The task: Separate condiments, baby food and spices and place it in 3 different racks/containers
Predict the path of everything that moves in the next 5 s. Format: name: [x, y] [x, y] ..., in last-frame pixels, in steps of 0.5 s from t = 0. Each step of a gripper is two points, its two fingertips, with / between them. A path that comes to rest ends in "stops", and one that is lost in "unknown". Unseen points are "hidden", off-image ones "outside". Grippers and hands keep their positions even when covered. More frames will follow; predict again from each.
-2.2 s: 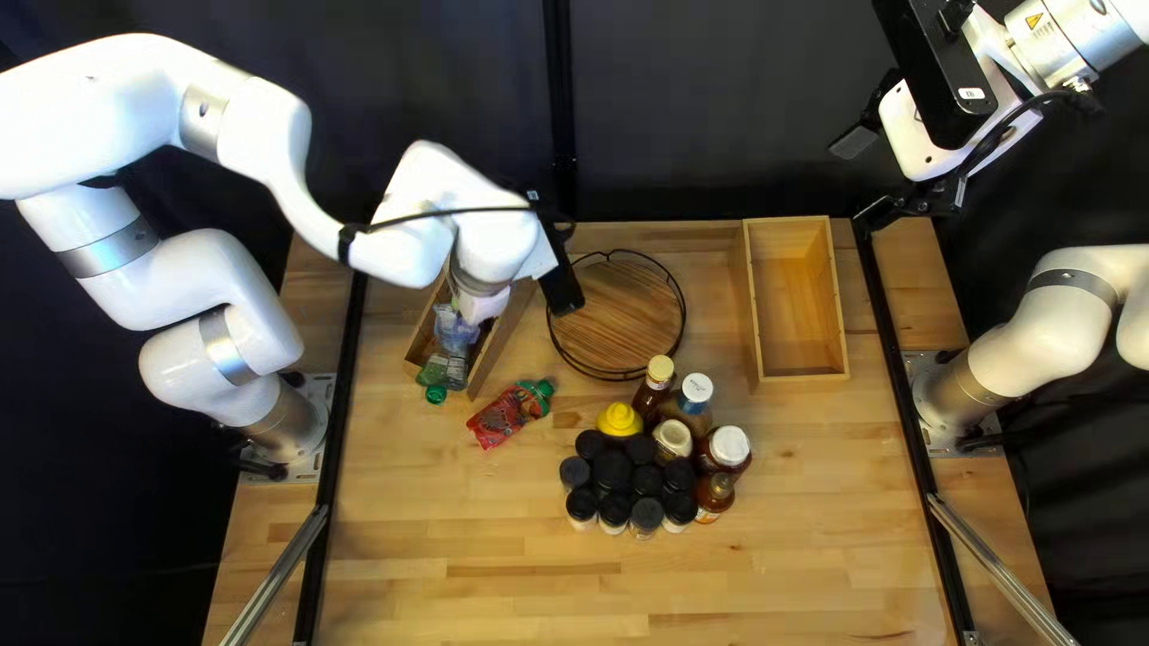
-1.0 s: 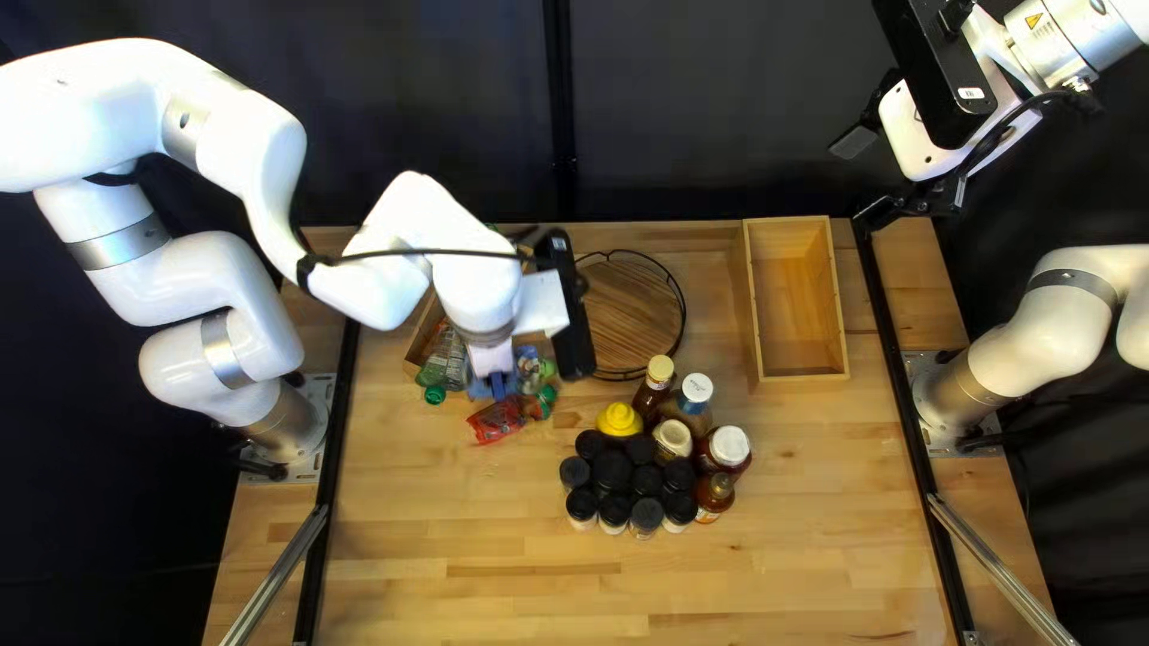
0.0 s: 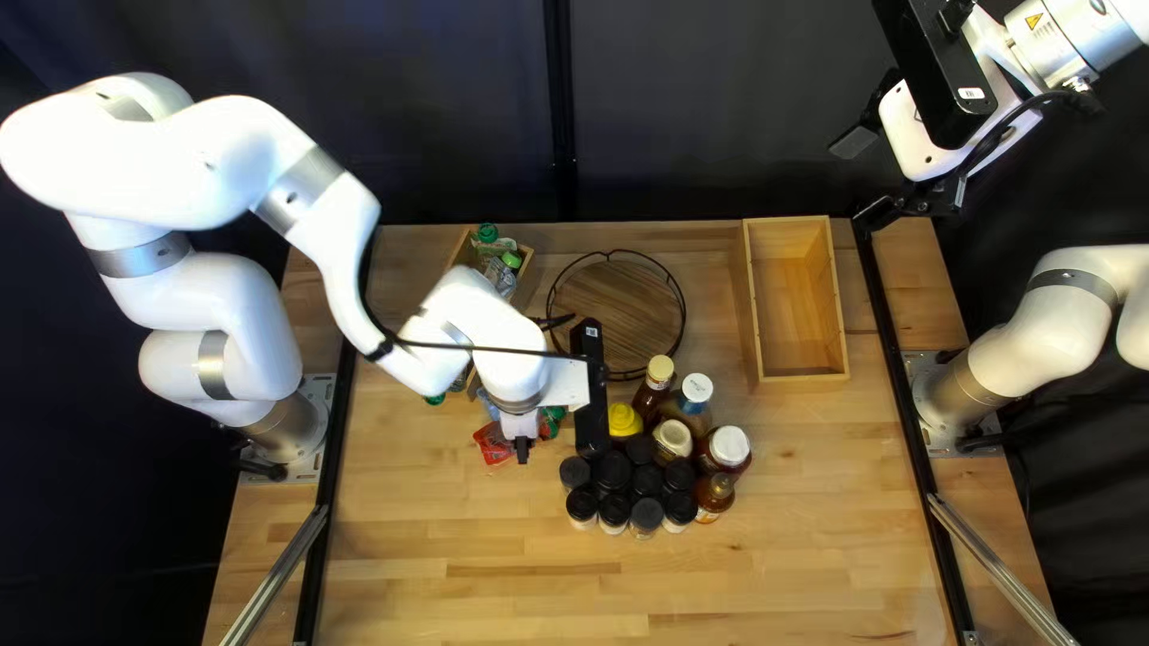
robot's left gripper: [521, 381]/[524, 439] [515, 373]/[529, 427] [514, 373]/[526, 426] [512, 373]/[522, 422] [515, 398]/[515, 399] [513, 386]/[517, 407] [500, 371]/[500, 428] [499, 374]/[482, 428] [492, 367]/[475, 419] [486, 392]/[486, 392] [492, 396]/[492, 396]

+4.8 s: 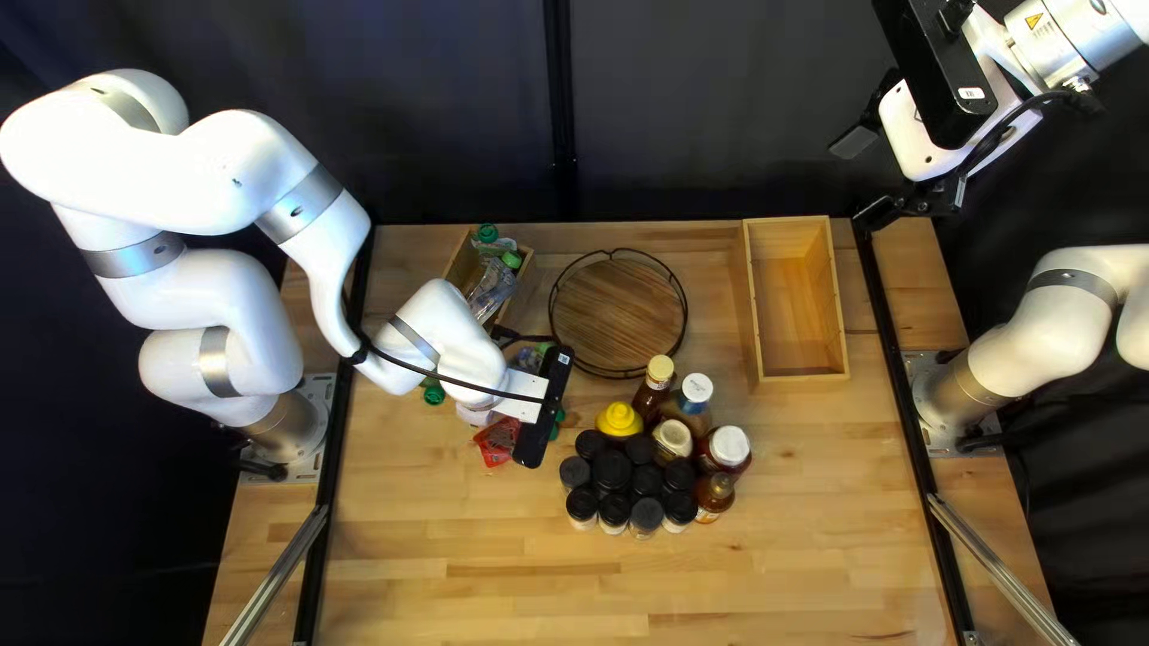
blue baby food pouch: [510, 380] [515, 387] [488, 357] hidden [449, 312] stops
robot's left gripper: [488, 394]/[488, 394] [497, 395]/[497, 395] [469, 366]/[469, 366] [440, 342]/[440, 342] [431, 300]/[452, 354] [438, 325]/[457, 383] [474, 373]/[486, 436] [479, 406]/[500, 465] [476, 423]/[498, 478] [479, 423]/[501, 475] [492, 436]/[498, 450]

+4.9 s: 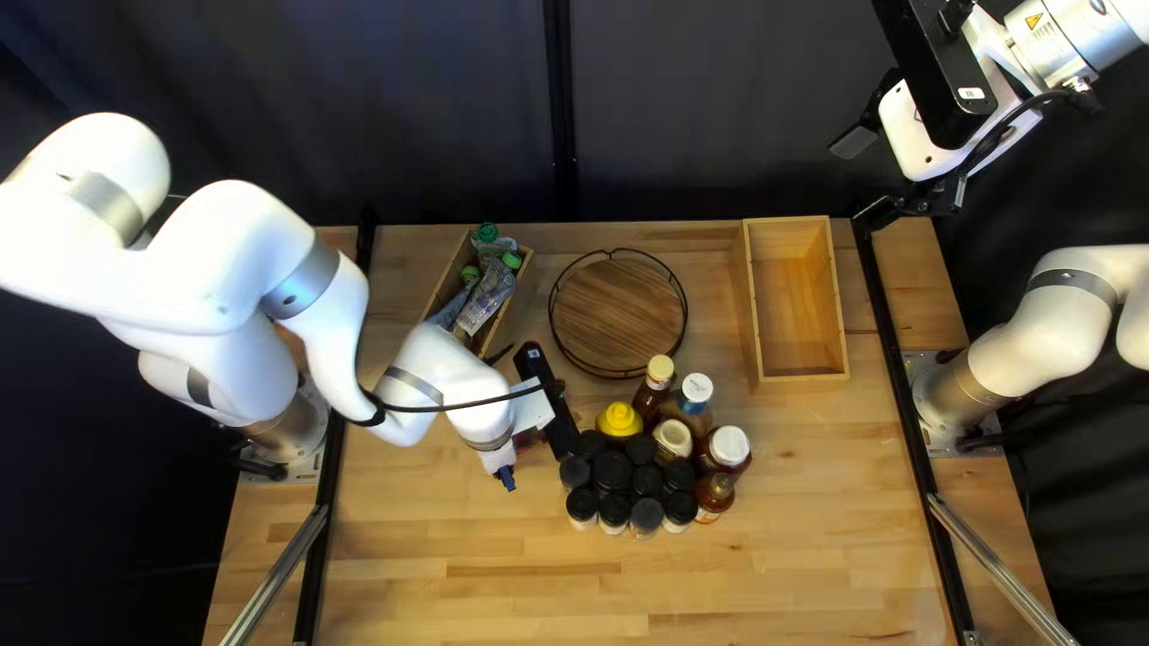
red baby food pouch: [517, 432] [505, 409] [493, 385] [479, 339] [466, 327] stops
robot's left gripper: [482, 417]/[504, 468] [493, 441]/[495, 443] [469, 411]/[471, 415] [454, 331]/[462, 342] [429, 303]/[470, 332] [430, 305]/[476, 346] [430, 287]/[450, 355] [414, 243]/[403, 318] [357, 203]/[350, 286] [348, 200]/[346, 281] [348, 200]/[346, 281]

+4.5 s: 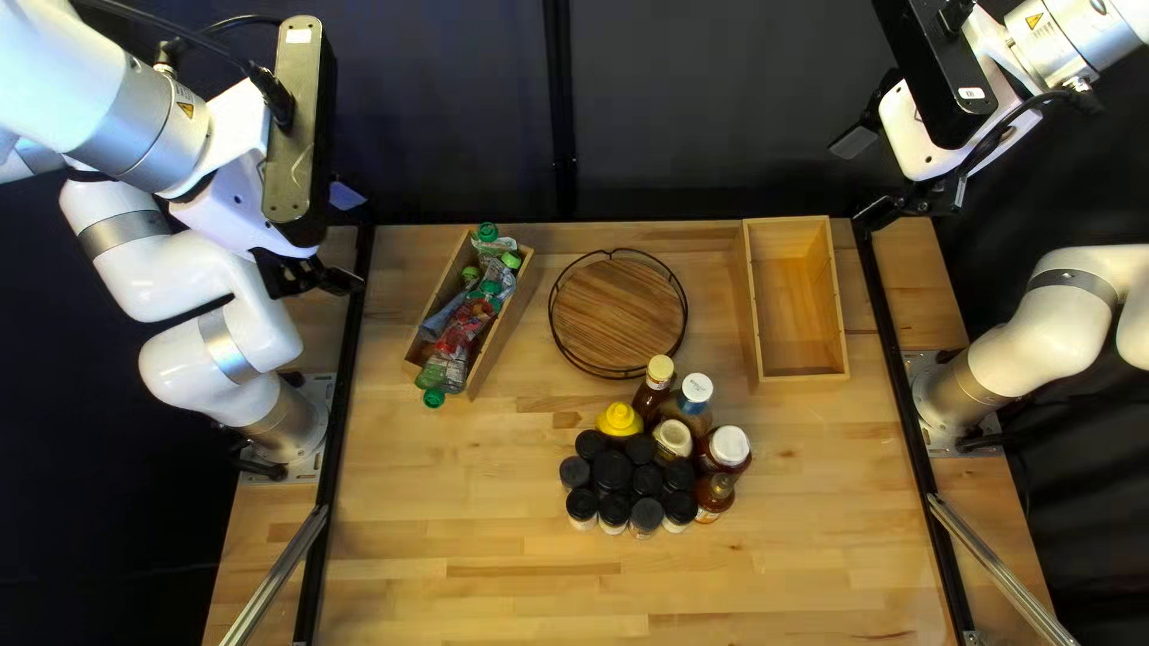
dressing bottle with blue neck and white cap: [688, 411] [688, 411] [688, 411] [688, 411] [688, 411] [688, 411] [688, 411] [688, 411] [690, 407] [705, 386] [719, 364]
robot's right gripper: [864, 220]/[839, 152] [864, 220]/[839, 152] [864, 220]/[839, 152] [864, 220]/[839, 152] [831, 234]/[805, 163] [767, 323]/[739, 253] [733, 404]/[719, 333] [714, 427]/[717, 358] [694, 421]/[700, 356] [689, 394]/[689, 394] [714, 367]/[714, 367]

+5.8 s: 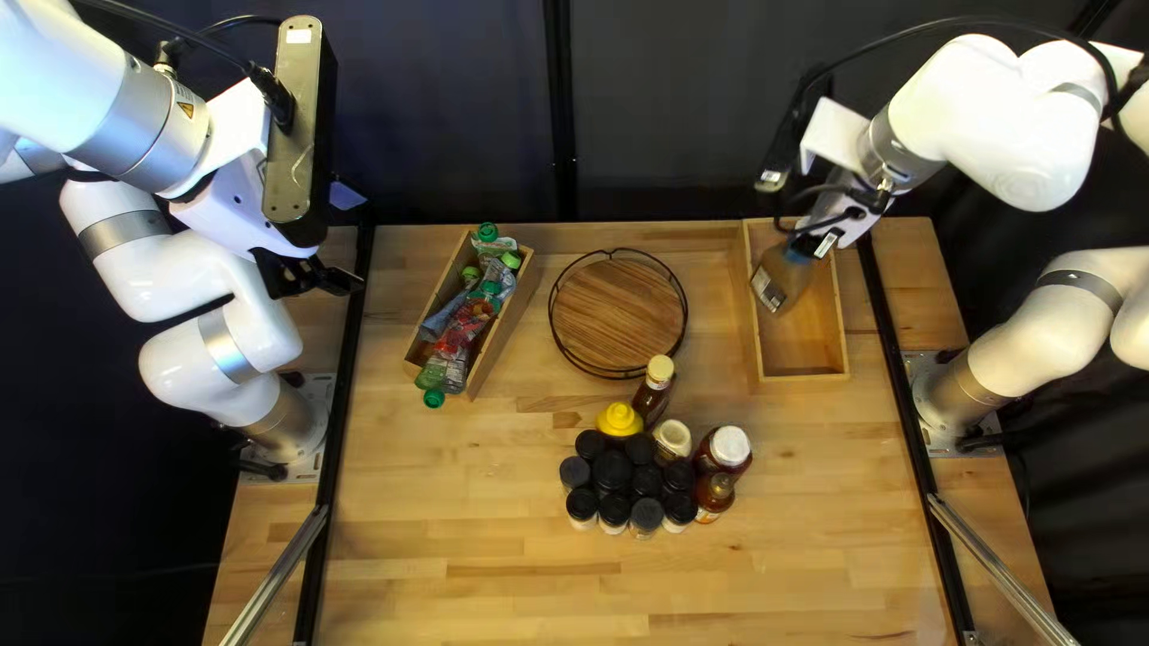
dressing bottle with blue neck and white cap: [785, 275] [804, 261] [810, 257] [805, 259] [803, 259] [804, 258] [804, 258] [804, 258] hidden hidden hidden
robot's right gripper: [807, 233]/[807, 233] [828, 222]/[829, 222] [831, 219]/[831, 219] [818, 222]/[820, 220] [822, 225]/[828, 220] [806, 237]/[846, 203] [768, 260]/[797, 217] [696, 336]/[699, 277] [696, 379]/[684, 318] [678, 392]/[661, 335] [664, 369]/[664, 369]

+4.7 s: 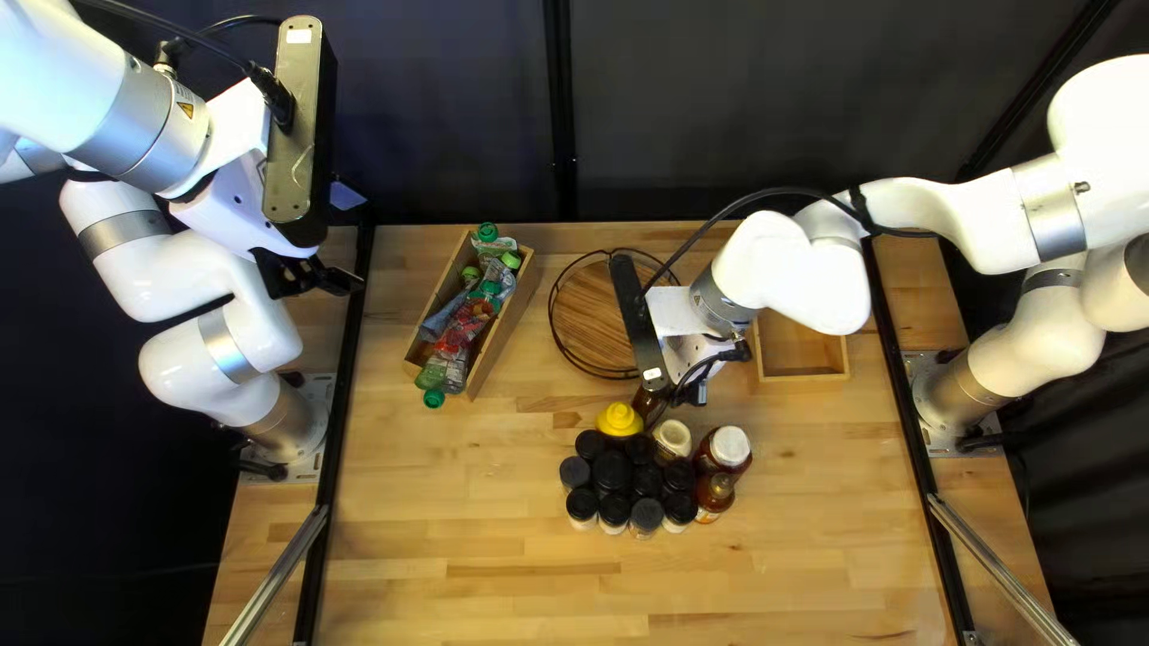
brown sauce bottle with cream cap: [652, 393] [672, 379] [730, 319] [777, 305] [799, 319] [801, 345] [806, 349] stops
robot's right gripper: [655, 372]/[655, 372] [683, 354]/[683, 354] [750, 285]/[750, 285] [798, 269]/[798, 269] [812, 286]/[812, 286] [820, 308]/[820, 308] [829, 332]/[849, 299] [817, 336]/[842, 287] [752, 367]/[744, 305] [688, 412]/[654, 354] [654, 426]/[629, 366]

